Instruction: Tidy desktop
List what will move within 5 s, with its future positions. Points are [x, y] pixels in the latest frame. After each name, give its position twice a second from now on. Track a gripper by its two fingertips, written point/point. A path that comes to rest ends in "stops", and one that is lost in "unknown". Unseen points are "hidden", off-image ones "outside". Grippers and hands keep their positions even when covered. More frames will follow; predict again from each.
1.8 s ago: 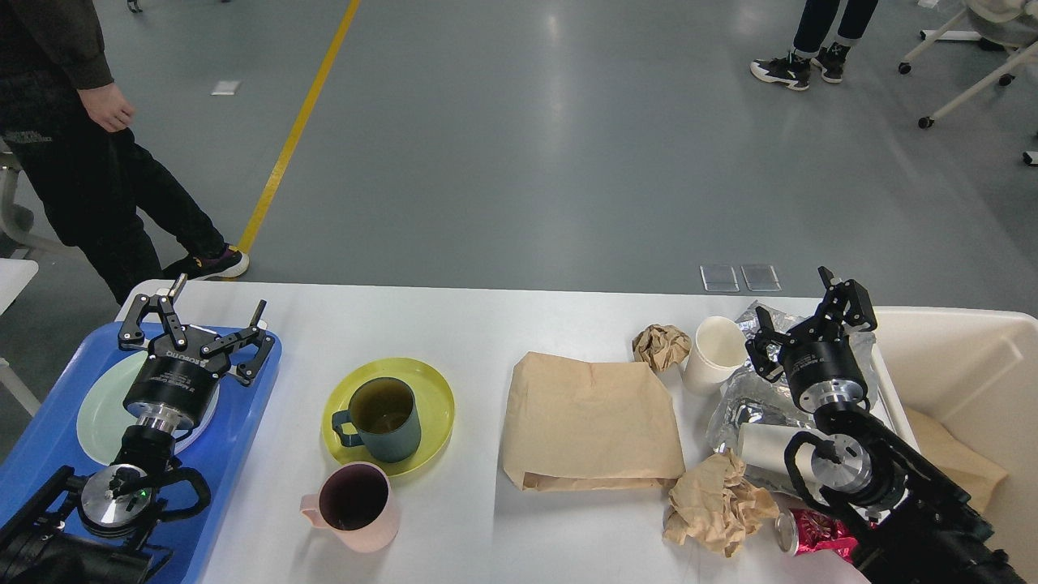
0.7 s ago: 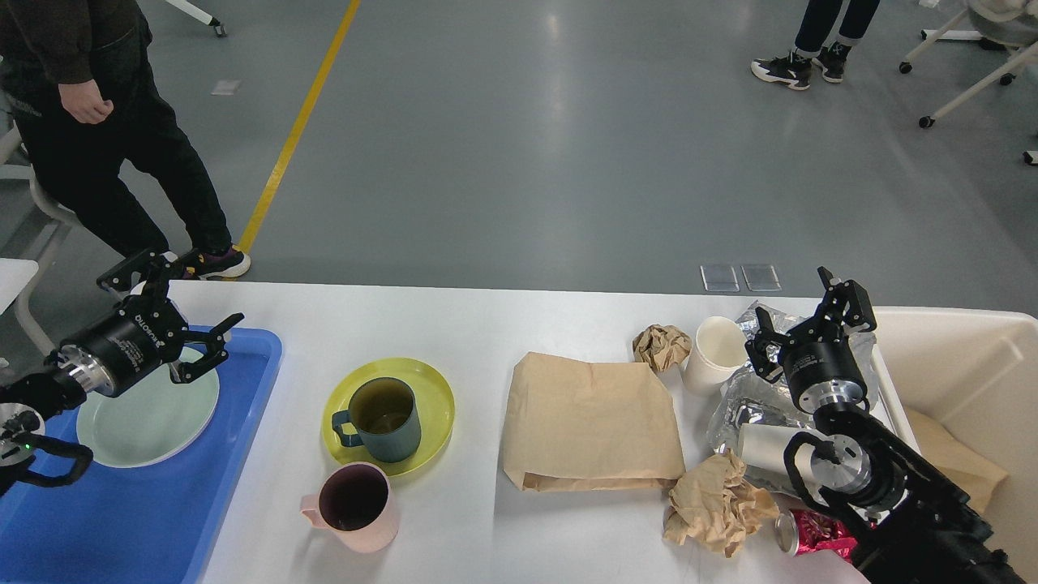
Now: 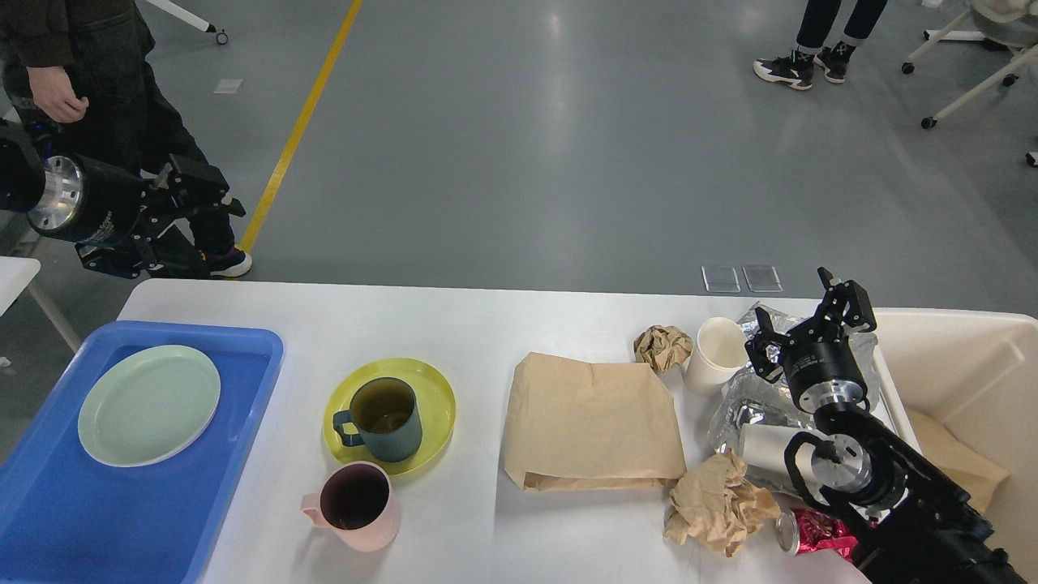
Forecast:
pink mug: [354, 506] [354, 506] [354, 506] [354, 506] [354, 506] [354, 506] [355, 506] [358, 502] [348, 478] [311, 432] [246, 390]
robot's left gripper: [244, 213]/[186, 254] [289, 317]/[196, 326] [275, 357]/[171, 360] [280, 382]/[188, 386] [325, 447]/[249, 456] [354, 476]/[288, 467] [372, 488]/[326, 473] [348, 489]/[346, 489] [338, 483]/[338, 483] [290, 416]/[290, 416] [249, 386]/[248, 386]

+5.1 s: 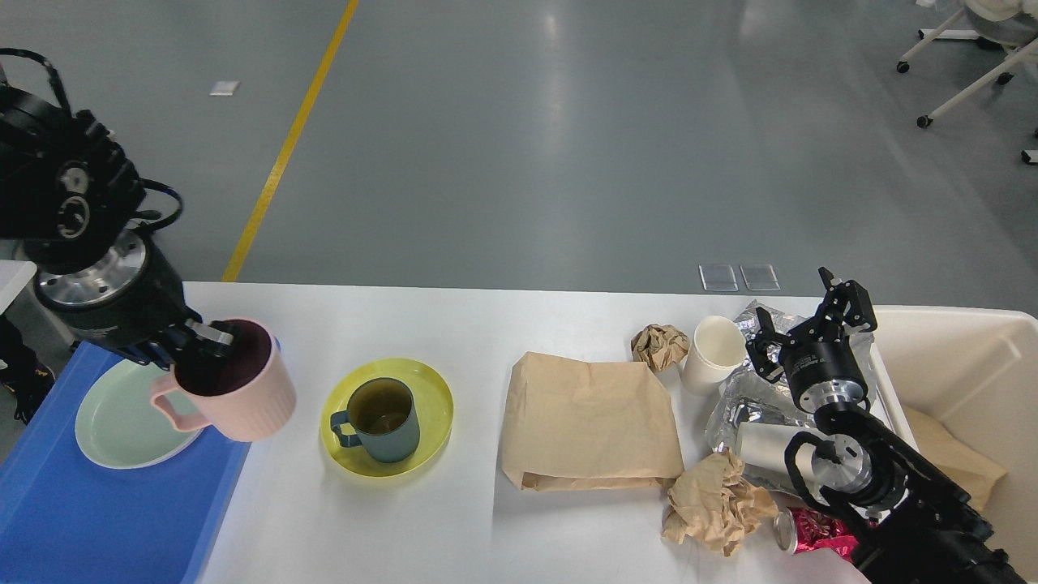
pink mug: [227, 381] [90, 397] [30, 485] [12, 501] [44, 495] [52, 492] stops
robot's left gripper: [215, 376]/[214, 376] [60, 408]/[57, 409] outside outside [31, 466]/outside [18, 473]/outside [60, 419]/outside [238, 286]/[145, 299] [322, 308]/[227, 310] [318, 326]/[228, 342] [369, 382]/[302, 403]

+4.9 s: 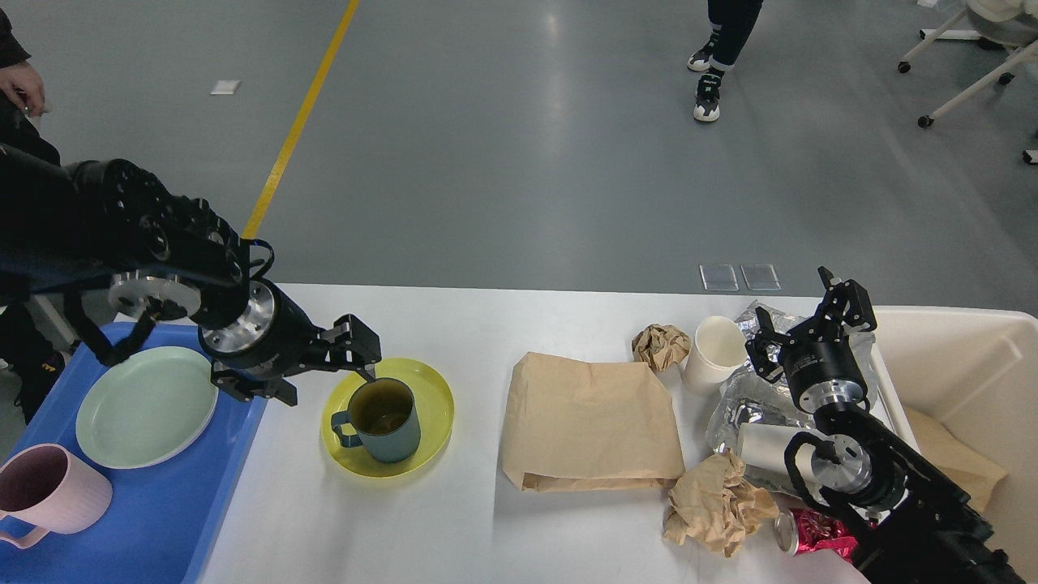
dark teal mug: [379, 419] [379, 419] [379, 419] [379, 419] [388, 423] [385, 418] [367, 409] [314, 384] [244, 377] [139, 438] [124, 493]
robot's left gripper: [362, 369]/[292, 387] [381, 395]/[325, 431] [393, 412]/[340, 449] [384, 412]/[334, 449] [381, 425]/[364, 439] [365, 438]/[365, 438] [343, 428]/[343, 428] [280, 390]/[280, 390] [210, 380]/[210, 380] [88, 442]/[88, 442] [88, 506]/[88, 506]

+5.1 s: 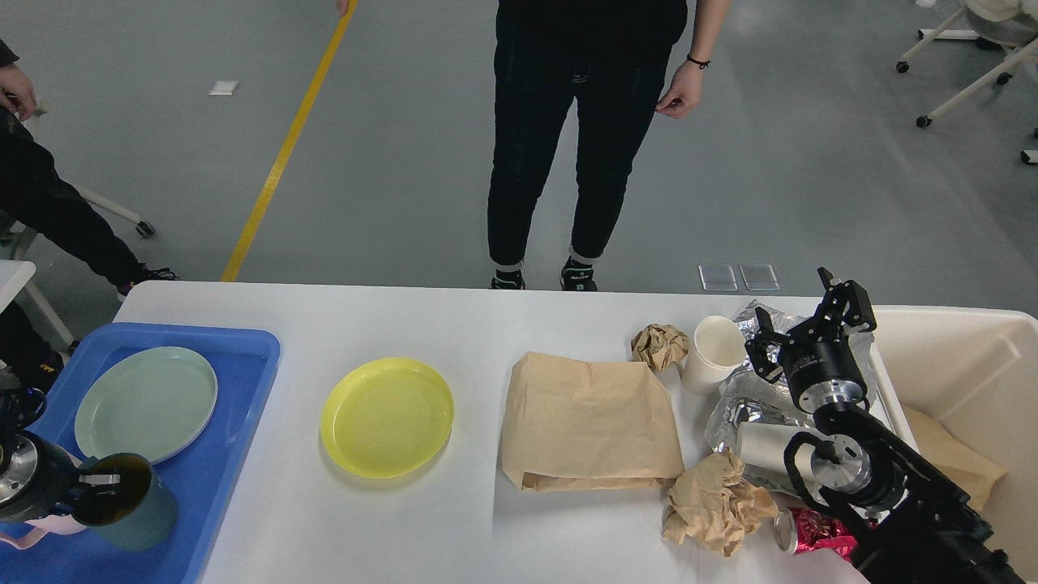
robot's left gripper: [89, 505]/[89, 505] [121, 496]/[41, 517] [103, 471]/[15, 494] [235, 302]/[138, 311] [326, 302]/[230, 310] [311, 377]/[235, 400] [317, 407]/[264, 452] [343, 422]/[293, 459] [353, 439]/[326, 458] [339, 453]/[331, 458] [336, 462]/[336, 462]

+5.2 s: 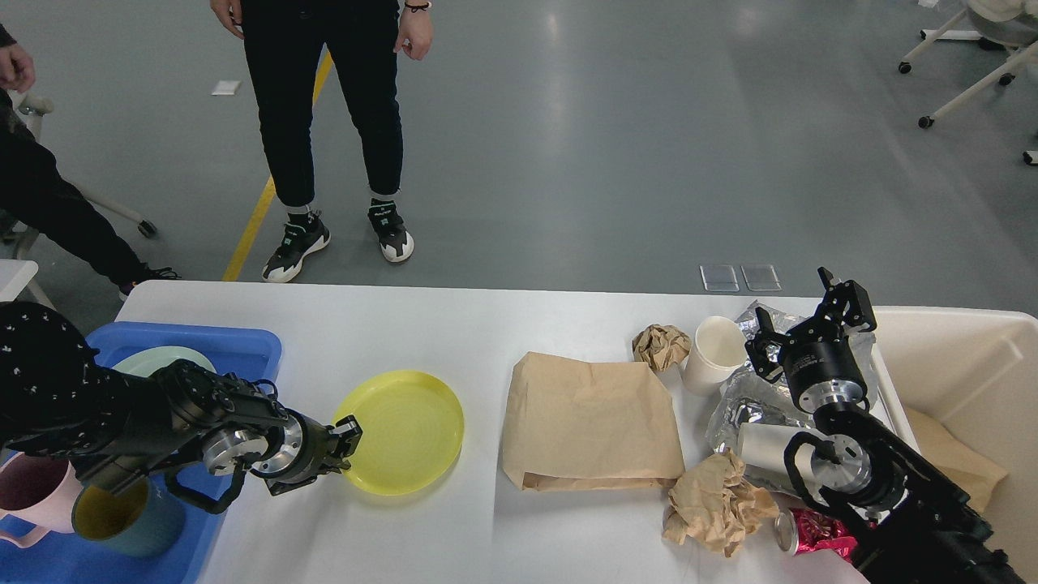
yellow plate: [397, 433] [379, 421] [351, 377] [346, 302] [208, 270] [147, 319] [137, 361] [154, 384] stops
robot's left gripper: [339, 464]/[339, 464] [318, 450]/[318, 450] [278, 398]/[278, 398] [259, 320]/[259, 320] [123, 301]/[123, 301] [57, 350]/[57, 350] [65, 403]/[65, 403] [103, 391]/[51, 427] [111, 310]/[54, 360] [203, 150]/[233, 215] [223, 202]/[287, 243]

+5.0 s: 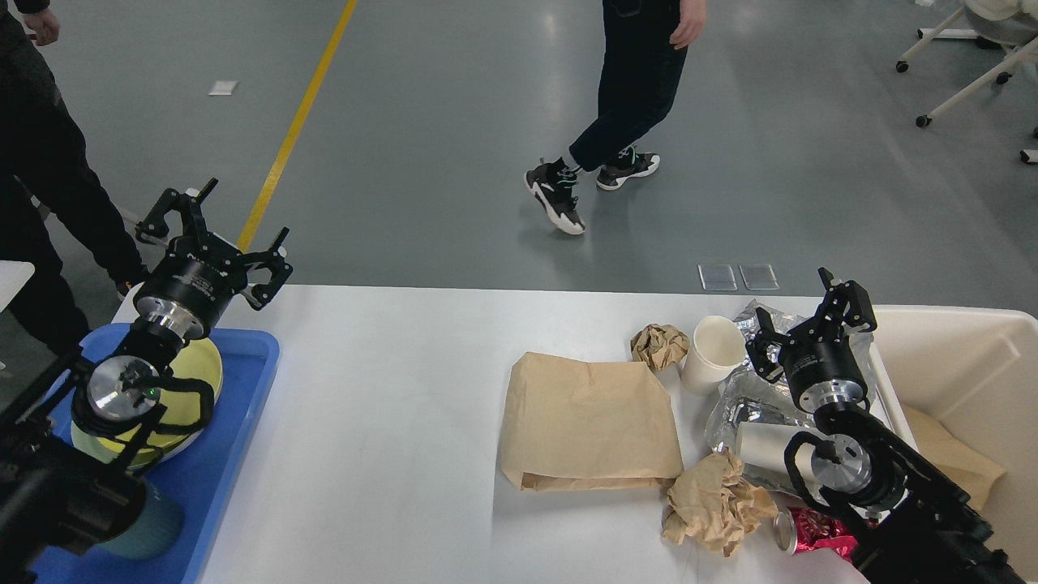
robot's left gripper: [223, 204]/[287, 245] [215, 264]/[285, 294] [186, 273]/[259, 300] [178, 262]/[252, 288] [202, 276]/[274, 295] stops
robot's right gripper: [816, 266]/[760, 303] [816, 266]/[759, 303] [816, 266]/[759, 303] [815, 266]/[759, 303] [815, 266]/[759, 303] [815, 266]/[759, 303] [815, 266]/[759, 303] [814, 265]/[758, 302] [874, 242]/[810, 277] [852, 261]/[793, 299] [828, 253]/[771, 293]

